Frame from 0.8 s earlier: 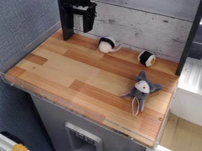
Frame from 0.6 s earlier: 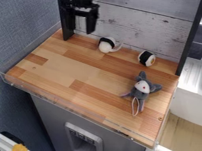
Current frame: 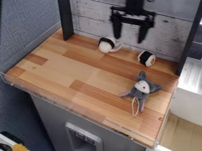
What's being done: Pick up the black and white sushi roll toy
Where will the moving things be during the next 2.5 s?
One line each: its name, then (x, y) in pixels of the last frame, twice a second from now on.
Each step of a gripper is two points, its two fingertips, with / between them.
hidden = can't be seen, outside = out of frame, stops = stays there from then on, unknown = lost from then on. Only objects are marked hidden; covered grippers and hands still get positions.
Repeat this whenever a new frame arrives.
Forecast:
black robot gripper: (117, 38)/(140, 43) (138, 40)/(163, 45) (146, 58)/(169, 65) (145, 71)/(168, 78) (146, 73)/(156, 75) (149, 73)/(152, 74)

